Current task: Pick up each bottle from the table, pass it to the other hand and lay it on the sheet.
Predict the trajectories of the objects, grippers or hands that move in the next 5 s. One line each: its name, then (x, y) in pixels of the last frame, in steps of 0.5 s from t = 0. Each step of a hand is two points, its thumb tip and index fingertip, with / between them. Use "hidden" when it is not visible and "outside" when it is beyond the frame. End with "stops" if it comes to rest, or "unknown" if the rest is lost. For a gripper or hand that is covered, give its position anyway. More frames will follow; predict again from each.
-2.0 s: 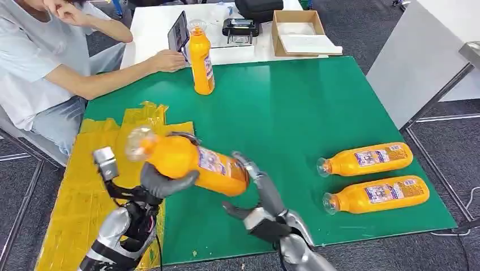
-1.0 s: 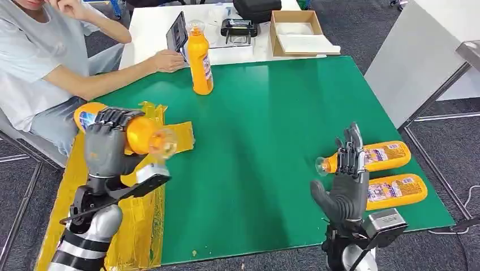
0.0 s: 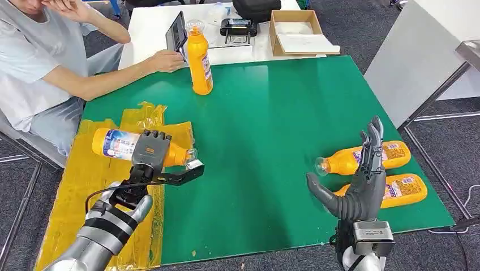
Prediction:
orange bottle: (143, 147) (165, 138) (159, 142) (166, 138) (181, 130) (196, 121) (194, 85) (193, 72) stops
left robot hand: (159, 165)/(170, 137) (163, 156)/(173, 130) (174, 162)/(182, 136) (174, 163)/(171, 130) (167, 161)/(146, 116) (160, 159)/(121, 102) (163, 166)/(131, 107) (165, 169)/(141, 111) (167, 168)/(144, 112) stops
right robot hand: (308, 174)/(377, 117) (307, 174)/(376, 116) (304, 172)/(366, 114) (308, 175)/(357, 120) (318, 182)/(349, 129) (327, 189)/(340, 139) (357, 191)/(363, 142) (373, 186)/(378, 139) (376, 180)/(378, 133) (377, 172)/(378, 127) (377, 162)/(380, 120)
human hand on the left: (179, 53)/(185, 61) (179, 53)/(185, 61) (162, 62)/(170, 66) (160, 72)/(168, 80) (169, 83)/(175, 99) (177, 94)/(181, 118) (180, 83)/(193, 99) (183, 80)/(202, 91) (165, 71)/(176, 80) (154, 61)/(157, 70) (156, 57)/(159, 67)
human hand on the right: (54, 5)/(43, 1) (55, 5)/(45, 1) (60, 5)/(51, 1) (61, 4)/(54, 1) (61, 4)/(53, 1) (60, 3)/(53, 1) (58, 4)/(49, 1) (58, 4)/(49, 1) (62, 3)/(53, 1) stops

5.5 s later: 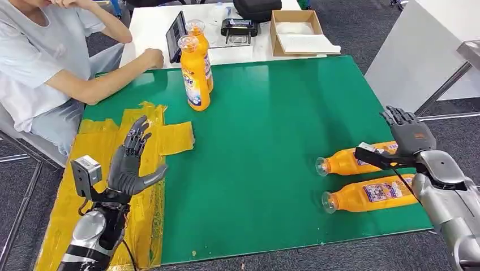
left robot hand: (166, 166)/(145, 117) (167, 167)/(146, 118) (167, 167)/(145, 118) (166, 166)/(145, 118) (166, 165)/(145, 118) (166, 165)/(145, 118) (168, 165)/(148, 119) (171, 165)/(151, 119) (173, 165)/(156, 119) stops
right robot hand: (377, 152)/(382, 113) (375, 155)/(378, 118) (373, 161)/(371, 124) (373, 166)/(369, 128) (374, 171)/(368, 133) (374, 176)/(366, 137) (373, 177)/(364, 142) (371, 178)/(362, 147) (371, 180)/(361, 147) (371, 179)/(364, 152) (370, 174)/(364, 149)
human hand on the right: (61, 3)/(53, 1) (63, 3)/(55, 1) (63, 4)/(55, 2) (63, 5)/(55, 2) (63, 6)/(55, 2) (62, 7)/(55, 1) (60, 9)/(53, 1) (57, 10)/(50, 1) (53, 10)/(46, 1) (55, 14)/(48, 4) (57, 11)/(52, 1)

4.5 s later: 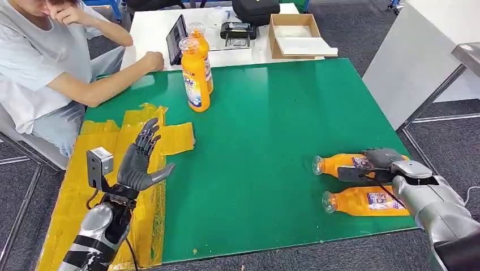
orange bottle: (363, 165) (363, 161) (352, 146) (327, 124) (310, 129) (290, 135) (271, 139) (260, 139) (247, 139) (234, 142) (221, 149)
left robot hand: (175, 165)/(157, 118) (175, 166)/(158, 120) (183, 172)/(168, 124) (199, 183)/(190, 129) (207, 187)/(199, 129) (210, 189)/(203, 127) (211, 189)/(204, 125) (214, 190)/(208, 124) (220, 193)/(213, 126) (224, 194)/(217, 125) (227, 192)/(220, 122)
right robot hand: (371, 179)/(364, 152) (370, 174)/(364, 149) (358, 162)/(356, 133) (328, 148)/(339, 113) (296, 147)/(325, 128) (273, 151)/(307, 134) (259, 155)/(290, 134) (249, 156)/(278, 133) (239, 157)/(265, 131) (231, 164)/(251, 132) (223, 173)/(237, 135)
human hand on the right: (55, 14)/(48, 4) (57, 11)/(52, 1) (62, 9)/(56, 1) (63, 7)/(57, 1) (65, 6)/(59, 1) (66, 5)/(60, 1) (65, 6)/(59, 1) (64, 8)/(60, 2) (63, 25)/(67, 24) (65, 44)/(74, 49) (69, 60)/(77, 66)

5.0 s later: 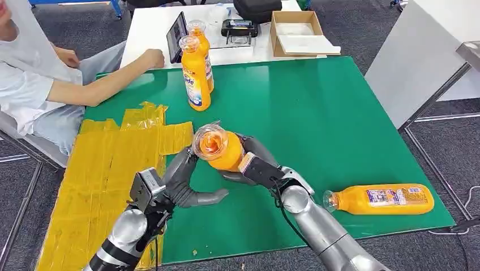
smartphone: hidden hidden hidden hidden hidden hidden (90, 29) (130, 44) (155, 55) (154, 57) (153, 59)
left robot hand: (227, 192)/(220, 122) (229, 192)/(220, 121) (235, 180)/(218, 105) (238, 176)/(222, 103) (241, 175)/(227, 104) (243, 174)/(231, 111) (242, 174)/(234, 125) (242, 174)/(235, 131) (242, 174)/(235, 131) (242, 174)/(235, 131) (243, 175)/(235, 127)
right robot hand: (223, 173)/(237, 135) (220, 175)/(233, 137) (211, 173)/(229, 137) stops
human hand on the left: (160, 53)/(163, 64) (158, 54)/(161, 64) (101, 57)/(107, 67) (88, 68)/(93, 78) (90, 81)/(93, 90) (90, 84)/(93, 94) (87, 74)/(92, 85) (119, 64)/(124, 72) (141, 61)/(146, 66) stops
human hand on the right: (69, 60)/(77, 66) (60, 58)/(64, 65) (50, 55)/(56, 63) (47, 54)/(54, 61) (46, 53)/(52, 59) (53, 46)/(61, 53) (72, 29)/(85, 42) (127, 33)/(138, 50) (161, 41)/(167, 58) (163, 43)/(167, 59) (165, 46)/(167, 59)

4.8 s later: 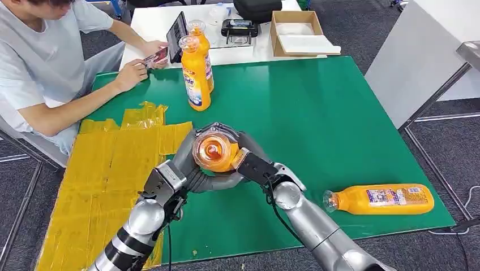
orange bottle: (218, 150) (221, 152) (223, 153) (225, 154) (223, 157) (219, 164) (168, 158) (157, 135) (151, 129) (145, 113) (147, 99)
left robot hand: (242, 174)/(235, 131) (244, 176)/(234, 120) (245, 178)/(232, 109) (246, 178)/(241, 121) (246, 178)/(240, 132) (243, 183)/(239, 140) (174, 149)/(158, 117) (152, 135)/(129, 108) (182, 153)/(174, 123) (182, 155)/(162, 107) (178, 158)/(153, 104)
right robot hand: (212, 171)/(234, 134) (215, 173)/(234, 135) (217, 174)/(233, 136) (217, 174)/(234, 136) (217, 175)/(235, 137) (219, 181)/(236, 141) (247, 173)/(270, 118) (273, 165)/(316, 103) (302, 158)/(365, 92) (304, 160)/(365, 94) (316, 175)/(364, 112)
human hand on the left: (141, 61)/(146, 67) (141, 60)/(146, 66) (142, 58)/(145, 66) (143, 60)/(147, 67) (143, 60)/(147, 67) (143, 60)/(147, 67) (143, 60)/(147, 67) (143, 60)/(147, 68) (139, 89)/(152, 82) (142, 91)/(150, 96) (142, 89)/(148, 98)

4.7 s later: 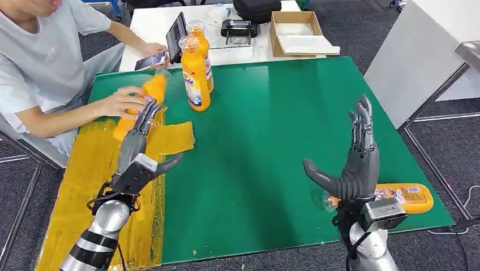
orange bottle: (143, 107) (149, 94) (156, 81) (161, 70) stops
orange bottle: (380, 199) (380, 199) (380, 199) (380, 199) (380, 199) (380, 199) (380, 199) (380, 199) (379, 198) (377, 198) (365, 188)
smartphone: (150, 61) (150, 62) (149, 62) (149, 63) (149, 64) (149, 65) (148, 65) (145, 66) (141, 66) stops
left robot hand: (181, 156)/(157, 100) (176, 160)/(151, 107) (170, 164)/(145, 114) (166, 167)/(140, 119) (166, 166)/(141, 120) (166, 166)/(141, 120) (166, 166)/(140, 121) (165, 167)/(140, 122) (165, 168)/(141, 124) (167, 169)/(143, 126) (170, 172)/(147, 128)
right robot hand: (305, 161)/(365, 95) (324, 184)/(363, 124) (344, 207)/(362, 152) (362, 225)/(364, 175) (373, 222)/(376, 174) (384, 220)/(388, 174) (390, 218)/(393, 174) (391, 217)/(393, 176) (392, 214)/(390, 180) (393, 215)/(388, 184) (381, 207)/(379, 177)
human hand on the left: (143, 92)/(149, 102) (141, 87)/(147, 96) (140, 82)/(146, 90) (139, 77)/(145, 84) (139, 72)/(144, 79) (139, 68)/(143, 74) stops
human hand on the right: (166, 49)/(169, 61) (163, 49)/(166, 61) (160, 49)/(164, 61) (157, 50)/(162, 61) (156, 50)/(161, 62) (156, 51)/(160, 62) (155, 51)/(159, 62) (151, 52)/(157, 62) (144, 53)/(153, 59) (148, 47)/(155, 55) (147, 47)/(154, 52)

